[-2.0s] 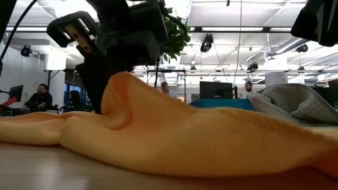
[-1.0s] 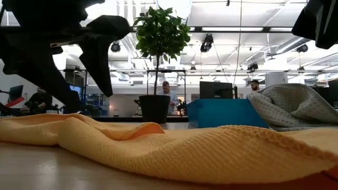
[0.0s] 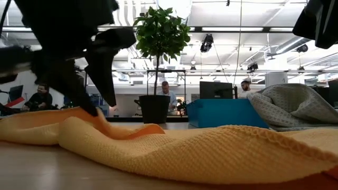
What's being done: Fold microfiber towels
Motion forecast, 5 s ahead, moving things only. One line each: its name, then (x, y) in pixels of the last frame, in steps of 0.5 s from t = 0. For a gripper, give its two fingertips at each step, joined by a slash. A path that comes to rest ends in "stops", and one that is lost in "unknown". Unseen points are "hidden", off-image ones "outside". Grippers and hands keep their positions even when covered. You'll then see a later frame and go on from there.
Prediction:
orange microfiber towel: (173, 147) (166, 141) (159, 145) (165, 154) (166, 156) (165, 155) (145, 143) (135, 140) (136, 140) (151, 138) (174, 138)
robot's left gripper: (111, 104)/(98, 111) (101, 88)/(101, 88) outside outside (26, 95)/(4, 91) (37, 140)/(37, 140) (82, 128)/(82, 128) (89, 98)/(89, 98) (89, 70)/(89, 70) (78, 83)/(78, 83) (101, 70)/(101, 70)
robot's right gripper: (331, 36)/(323, 45) (329, 35)/(321, 43) (317, 32)/(310, 41) (307, 47)/(301, 56) (290, 52)/(287, 59) (286, 43)/(285, 53) (283, 45)/(283, 54) (269, 70)/(264, 79) (280, 125)/(254, 122) (296, 128)/(294, 128) outside

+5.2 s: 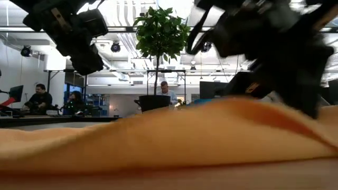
orange microfiber towel: (182, 137) (164, 145) (164, 145) (166, 144) (177, 143) (188, 141) (186, 147) (176, 153) (172, 156) stops
robot's left gripper: (100, 69)/(100, 69) (89, 77)/(89, 77) (89, 80)/(89, 80) (93, 79)/(93, 79) (92, 80)/(92, 80) (92, 79)/(92, 79) (24, 59)/(24, 59) outside outside outside outside
robot's right gripper: (307, 120)/(307, 120) (261, 105)/(253, 112) (289, 71)/(271, 80) (287, 110)/(276, 110) (293, 135)/(291, 133) (322, 72)/(322, 72) outside outside outside outside outside

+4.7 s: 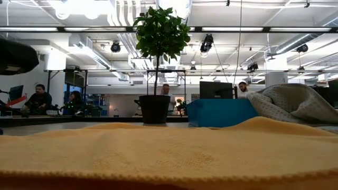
orange microfiber towel: (172, 156) (172, 156) (170, 157) (167, 157) (163, 157) (159, 157) (162, 143) (166, 126) (171, 109) (175, 117) (177, 128)
green microfiber towel: hidden hidden hidden hidden hidden hidden hidden hidden hidden (6, 87) (7, 101)
robot's left gripper: outside outside outside outside outside outside outside outside outside (32, 84)/(32, 84) (72, 101)/(72, 101)
robot's right gripper: outside outside outside outside outside outside outside outside outside outside (310, 103)/(310, 103)

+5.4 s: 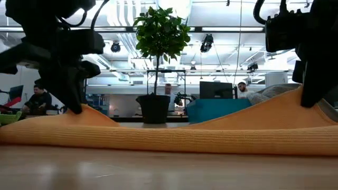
orange microfiber towel: (177, 135) (177, 132) (180, 132) (180, 136) (177, 138) (164, 138) (135, 143) (135, 144) (135, 144) (120, 143) (107, 141)
blue box: (228, 114) (228, 114) (228, 114) (228, 114) (228, 114) (228, 114) (228, 114) (228, 114) (226, 112) (215, 111) (207, 111)
green microfiber towel: (7, 119) (6, 121) (7, 125) (7, 125) (6, 126) (5, 126) hidden hidden hidden hidden hidden
robot's left gripper: (80, 111)/(80, 111) (86, 109)/(86, 109) (90, 111)/(90, 111) (97, 107)/(93, 111) (84, 115)/(84, 115) (49, 144)/(49, 144) (12, 101)/(12, 101) (141, 79)/(141, 79) (239, 111)/(239, 111) (191, 134)/(191, 134) (165, 132)/(165, 132)
robot's right gripper: (305, 108)/(305, 108) (325, 127)/(325, 127) (323, 134)/(323, 134) (297, 114)/(301, 117) (273, 109)/(274, 111) (274, 139)/(274, 139) (232, 95)/(232, 95) (254, 20)/(254, 20) outside outside outside

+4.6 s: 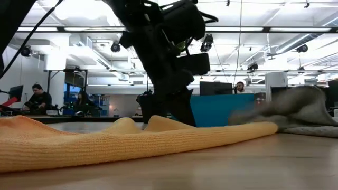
orange microfiber towel: (116, 142) (105, 141) (93, 140) (82, 138) (82, 138) (86, 139) (87, 139) (87, 139) (87, 139) (86, 139) (90, 136)
blue box: (212, 111) (206, 111) (200, 112) (193, 112) (193, 112) (206, 113) (215, 113) (222, 113) stops
robot's left gripper: (190, 130)/(190, 130) (156, 135)/(156, 135) (120, 118)/(120, 118) (114, 106)/(114, 106) (102, 119)/(102, 119) (99, 125)/(99, 125) (98, 127)/(98, 127) (94, 130)/(94, 130) (126, 104)/(126, 104) (174, 136)/(174, 136) (146, 120)/(146, 120)
robot's right gripper: outside (250, 12)/(250, 13) (218, 79)/(218, 79) (170, 67)/(170, 67) (161, 99)/(161, 99) (222, 102)/(222, 102) (237, 102)/(237, 102) (237, 88)/(237, 88) (209, 64)/(209, 64) (247, 45)/(247, 45) (282, 48)/(282, 48)

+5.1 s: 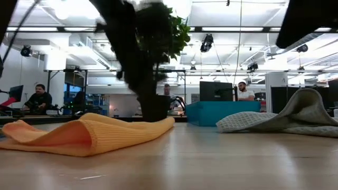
orange microfiber towel: (91, 135) (91, 135) (103, 143) (119, 147) (119, 147) (119, 147) (119, 148) (121, 152) (125, 153) (127, 153) (129, 153)
robot's left gripper: (151, 106)/(151, 106) (100, 119)/(100, 119) (145, 122)/(145, 122) (103, 38)/(103, 38) outside (66, 111)/(3, 125) (50, 177)/outside outside outside outside outside
robot's right gripper: (277, 47)/(277, 47) (267, 44)/(267, 44) (274, 41)/(274, 41) outside (251, 17)/(251, 17) outside/(226, 11) (237, 8)/(230, 21) (237, 8)/(231, 21) (256, 60)/(228, 65) (230, 121)/(186, 101) outside/(216, 177)

